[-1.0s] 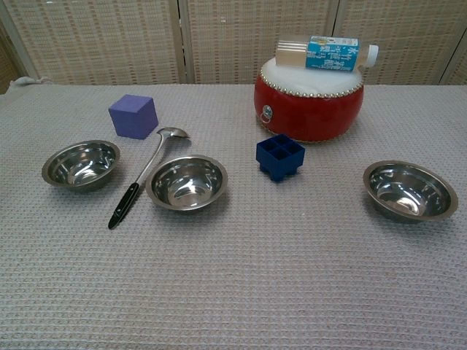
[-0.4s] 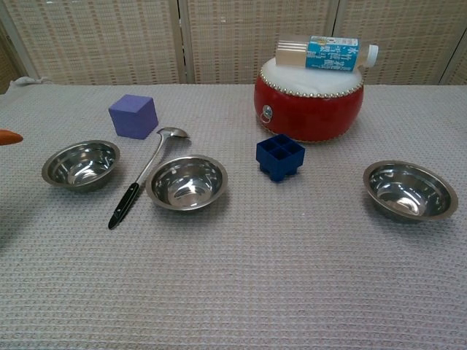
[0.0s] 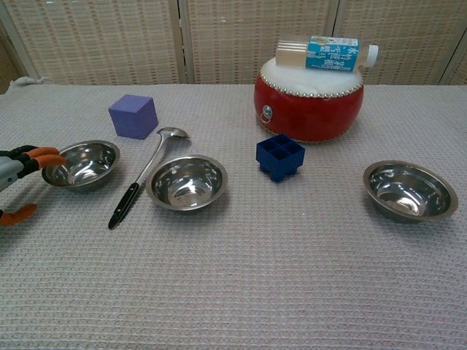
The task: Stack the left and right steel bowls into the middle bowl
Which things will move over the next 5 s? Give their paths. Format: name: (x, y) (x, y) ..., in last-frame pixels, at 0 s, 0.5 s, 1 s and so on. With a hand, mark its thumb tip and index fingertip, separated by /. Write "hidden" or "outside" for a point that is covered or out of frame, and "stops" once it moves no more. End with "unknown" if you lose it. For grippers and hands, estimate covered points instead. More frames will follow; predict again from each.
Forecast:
steel bowl: (81, 166) (88, 171) (168, 134) (195, 168) (215, 174) stops
steel bowl: (187, 184) (187, 184) (193, 184) (202, 181) (215, 176) stops
steel bowl: (410, 191) (410, 191) (410, 191) (410, 191) (410, 191) (410, 191) (410, 191) (386, 177) (323, 109) (217, 147) (213, 173)
left robot hand: (36, 206)/(66, 161) (58, 150)/(71, 157) (139, 109)/(155, 121) (176, 145)/(188, 153) (182, 189)/(209, 133) (87, 192)/(118, 129) (34, 193)/(66, 128) (20, 184)/(52, 119) (0, 166)/(24, 97) outside outside
right robot hand: outside outside outside outside outside (466, 215)/(463, 141) (427, 224)/(412, 211) (405, 206)/(406, 201) (340, 144)/(342, 136) (231, 176)/(224, 156) (229, 205)/(190, 135)

